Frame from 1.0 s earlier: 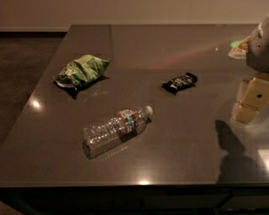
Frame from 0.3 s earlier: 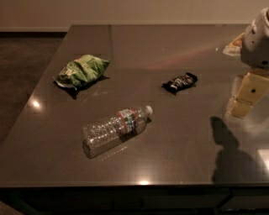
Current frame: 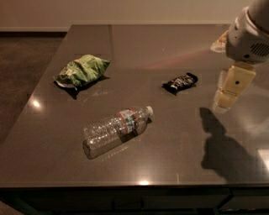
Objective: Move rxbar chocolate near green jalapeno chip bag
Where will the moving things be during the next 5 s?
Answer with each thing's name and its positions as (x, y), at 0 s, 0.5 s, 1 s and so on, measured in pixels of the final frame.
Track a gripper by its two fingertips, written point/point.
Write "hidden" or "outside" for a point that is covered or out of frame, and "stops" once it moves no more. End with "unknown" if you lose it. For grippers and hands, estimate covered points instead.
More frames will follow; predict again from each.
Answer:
black chocolate rxbar: (180, 83) (180, 83) (180, 83) (180, 83) (180, 83) (180, 83) (180, 83) (180, 82) (179, 81) (167, 81) (155, 80)
robot gripper: (219, 111)/(211, 49) (206, 99)/(196, 44) (199, 93)/(186, 42) (195, 89)/(180, 42) (194, 86)/(175, 45) (193, 90)/(169, 52) (191, 93)/(167, 59) (188, 92)/(168, 66) (180, 87)/(172, 76) (168, 86)/(160, 75) (156, 85)/(148, 74)

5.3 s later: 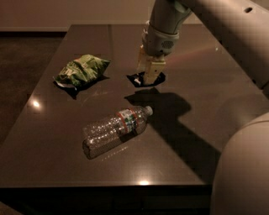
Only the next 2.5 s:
black chocolate rxbar: (147, 79) (133, 78) (119, 77) (108, 76) (106, 76) (106, 80)
robot gripper: (148, 84)/(140, 73) (133, 82)/(127, 73) (118, 81)/(113, 72) (107, 81)/(103, 72) stops

